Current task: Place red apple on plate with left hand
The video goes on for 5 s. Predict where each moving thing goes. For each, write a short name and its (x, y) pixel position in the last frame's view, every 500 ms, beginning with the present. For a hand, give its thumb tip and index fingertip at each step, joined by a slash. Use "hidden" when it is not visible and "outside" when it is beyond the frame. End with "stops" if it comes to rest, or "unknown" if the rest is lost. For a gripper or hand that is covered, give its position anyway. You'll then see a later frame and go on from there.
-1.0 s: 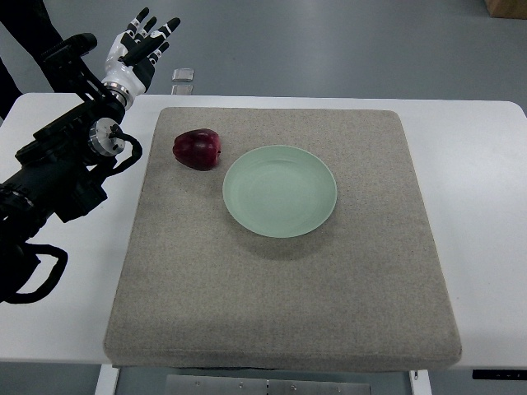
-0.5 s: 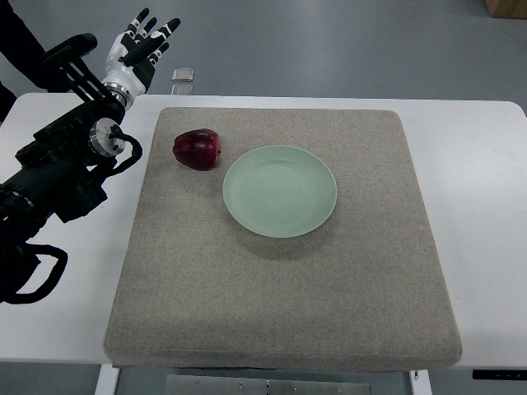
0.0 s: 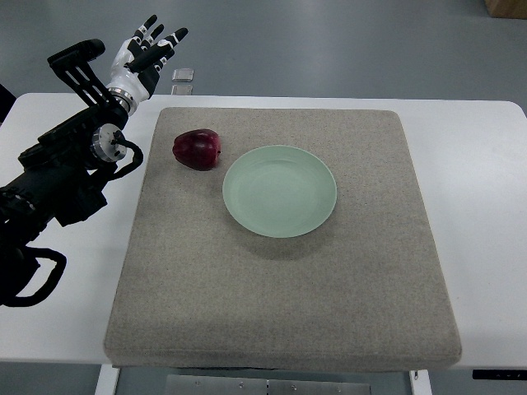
red apple: (197, 150) (197, 150) (197, 150) (197, 150) (197, 150) (197, 150) (197, 150) (197, 150) (195, 154) (217, 147) (245, 139)
black and white robot hand: (185, 30)/(155, 16) (234, 65)/(210, 24) (255, 93)/(248, 37) (258, 112)/(269, 51) (232, 131)/(262, 77) (204, 145)/(245, 96) (192, 160)/(233, 118) (189, 162)/(223, 120) (190, 169)/(220, 137) (211, 165)/(241, 134) (239, 158)/(271, 125)

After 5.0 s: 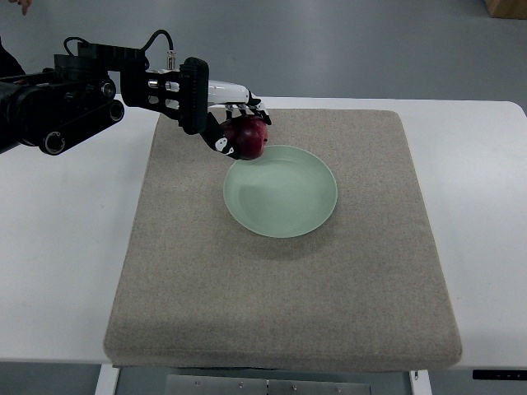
red apple: (244, 137) (269, 170) (268, 181) (269, 182) (270, 184) stops
black and white robot hand: (238, 157)/(270, 123) (260, 188)/(296, 156) (259, 200)/(296, 169) (249, 185)/(284, 146) (239, 170)/(273, 124) (228, 155)/(262, 101) (226, 93)/(230, 29) (220, 47)/(194, 11) (211, 34)/(186, 8) (208, 33)/(182, 8) (203, 48)/(176, 23)

